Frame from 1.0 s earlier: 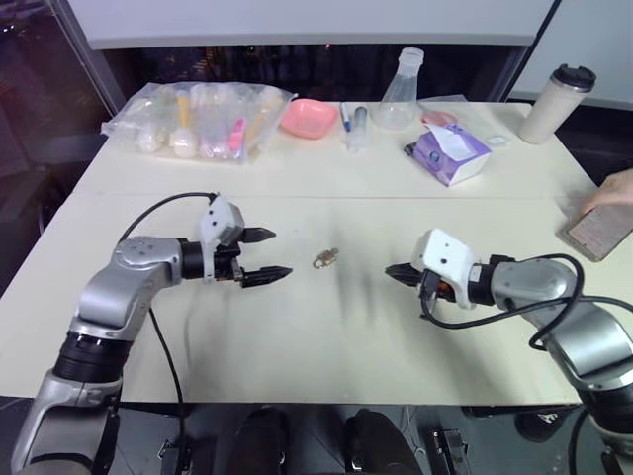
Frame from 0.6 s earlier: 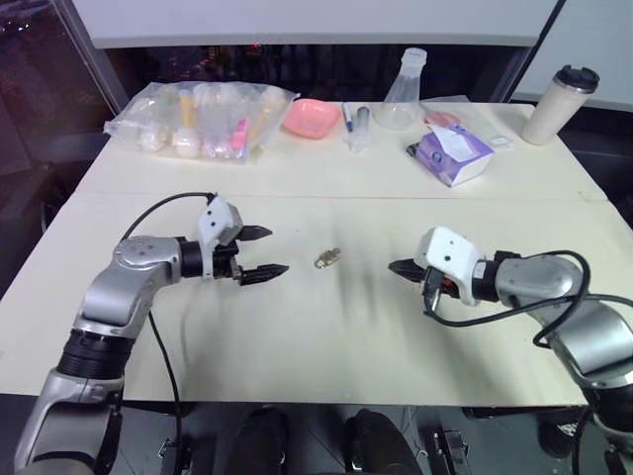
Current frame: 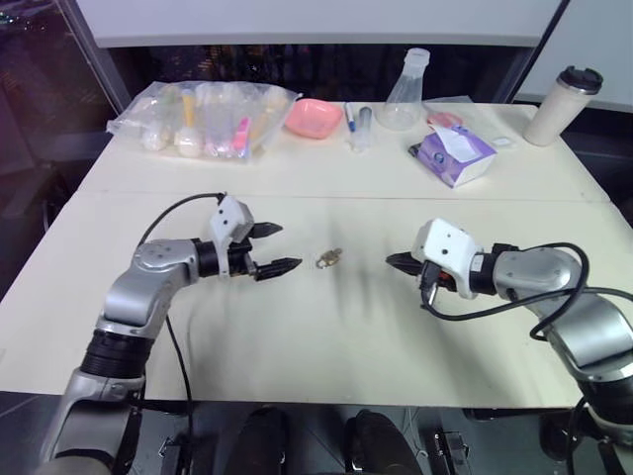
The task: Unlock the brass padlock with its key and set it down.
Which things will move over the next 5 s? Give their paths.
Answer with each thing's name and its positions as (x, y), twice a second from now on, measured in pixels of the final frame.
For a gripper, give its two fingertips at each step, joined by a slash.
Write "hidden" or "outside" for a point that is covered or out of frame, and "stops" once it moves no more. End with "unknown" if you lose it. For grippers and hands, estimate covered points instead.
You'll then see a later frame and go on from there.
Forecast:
brass padlock: (327, 259) (324, 259) (328, 259) (318, 260) (275, 237) (309, 226) (312, 224) (312, 225) (312, 232) (313, 230) (315, 228)
small silver key: (337, 251) (334, 251) (338, 251) (329, 254) (289, 237) (324, 229) (328, 226) (328, 225) hidden hidden (331, 231)
left gripper: (283, 228)/(303, 260) (313, 251)/(341, 281) (315, 250)/(344, 270) (322, 254)/(330, 261) (282, 235)/(285, 244) (318, 223)/(318, 236) (323, 221)/(322, 234) (324, 222)/(322, 235) (324, 228)/(322, 244) (324, 226)/(322, 241) (324, 225)/(322, 237)
right gripper: (386, 259)/(391, 262) (384, 261)/(389, 264) (386, 262)/(391, 265) (385, 259)/(390, 262) (370, 233)/(375, 237) (341, 200)/(341, 237) (328, 196)/(329, 235) (324, 223)/(325, 228) (323, 231)/(325, 238) (322, 216)/(326, 239) (318, 202)/(323, 237)

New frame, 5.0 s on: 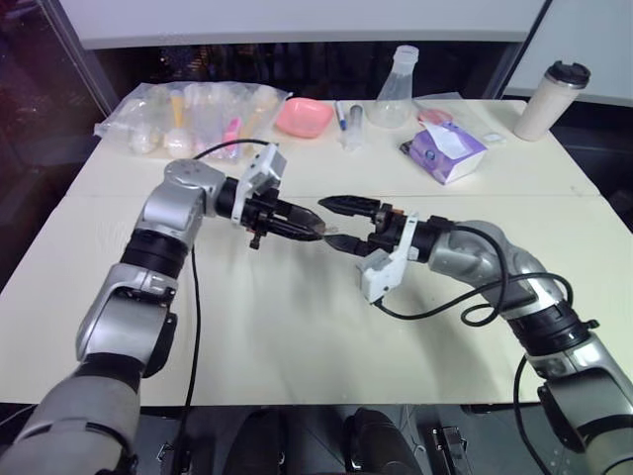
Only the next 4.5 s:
brass padlock: (315, 228) (312, 231) (309, 231) (308, 232) (311, 231) (312, 232) (313, 232) (314, 234) (316, 241) (319, 248)
small silver key: (331, 231) (328, 235) hidden hidden hidden hidden hidden hidden hidden (335, 259)
left gripper: (324, 225)/(322, 237) (322, 228)/(319, 241) (322, 225)/(319, 241) (325, 221)/(317, 255) (301, 185)/(305, 220) (301, 211)/(303, 220) (305, 228)/(305, 233) (303, 230)/(304, 235) (293, 237)/(294, 241) (284, 244)/(284, 247)
right gripper: (318, 202)/(323, 237) (310, 210)/(317, 239) (310, 224)/(312, 235) (310, 227)/(312, 235) (314, 225)/(316, 234) (315, 225)/(316, 234) (314, 226)/(316, 234) (315, 229)/(318, 243) (321, 237)/(326, 261) (327, 244)/(334, 279)

